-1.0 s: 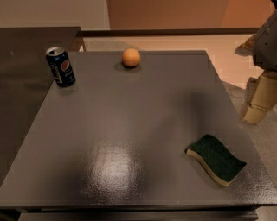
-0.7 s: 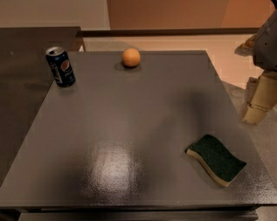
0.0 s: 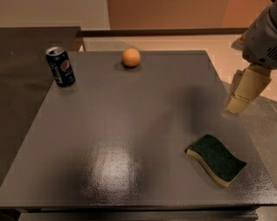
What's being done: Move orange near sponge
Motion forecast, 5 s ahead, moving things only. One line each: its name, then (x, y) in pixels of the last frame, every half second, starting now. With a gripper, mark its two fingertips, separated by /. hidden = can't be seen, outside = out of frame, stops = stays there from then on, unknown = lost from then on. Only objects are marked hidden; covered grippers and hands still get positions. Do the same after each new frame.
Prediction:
orange: (131, 58) (131, 58) (131, 58) (131, 58) (131, 58) (131, 58) (131, 58) (131, 58) (131, 58) (132, 57) (140, 58)
robot gripper: (228, 115)/(232, 46) (201, 97)/(211, 48) (175, 79)/(189, 50) (159, 72)/(170, 48) (142, 64)/(151, 46) (133, 64)/(142, 47) (126, 67)/(134, 49) (120, 69)/(127, 51) (116, 69)/(123, 51) (122, 62)/(126, 53) (130, 63)/(134, 53)

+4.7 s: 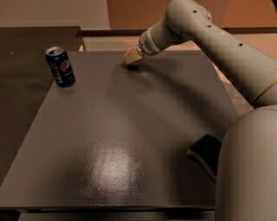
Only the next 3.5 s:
orange: (134, 57) (144, 58) (160, 66) (178, 79) (188, 95) (191, 106) (192, 114) (191, 119)
robot gripper: (124, 61)/(128, 52) (133, 64)/(137, 54) (149, 72)/(152, 61) (166, 86)/(169, 73) (175, 103)/(179, 89) (178, 115)/(181, 101) (178, 122)/(181, 108) (178, 128)/(181, 114)

